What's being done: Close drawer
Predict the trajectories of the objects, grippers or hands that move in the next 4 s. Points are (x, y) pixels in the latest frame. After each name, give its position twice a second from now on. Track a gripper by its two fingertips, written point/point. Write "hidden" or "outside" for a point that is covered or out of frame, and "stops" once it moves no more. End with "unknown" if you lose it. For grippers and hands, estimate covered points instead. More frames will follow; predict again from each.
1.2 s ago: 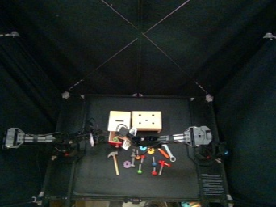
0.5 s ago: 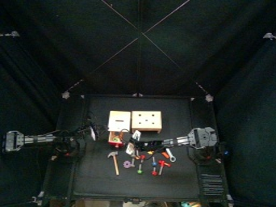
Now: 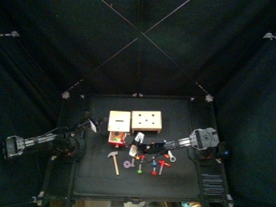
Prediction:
wooden drawer with red front: (117, 137) (117, 137) (117, 137) (117, 137) (117, 137) (117, 136) (118, 132) (118, 130) (119, 128)
robot's left gripper: (107, 118)/(107, 119) (109, 109)/(110, 110) (117, 105)/(118, 106) (121, 108)/(122, 108) stops
robot's right gripper: (127, 141)/(127, 140) (125, 143)/(125, 142) (119, 146)/(119, 145) (118, 147)/(118, 146) (118, 145)/(119, 144) (119, 142)/(119, 141) (120, 139)/(120, 138) (120, 135)/(121, 135) (121, 133)/(121, 132)

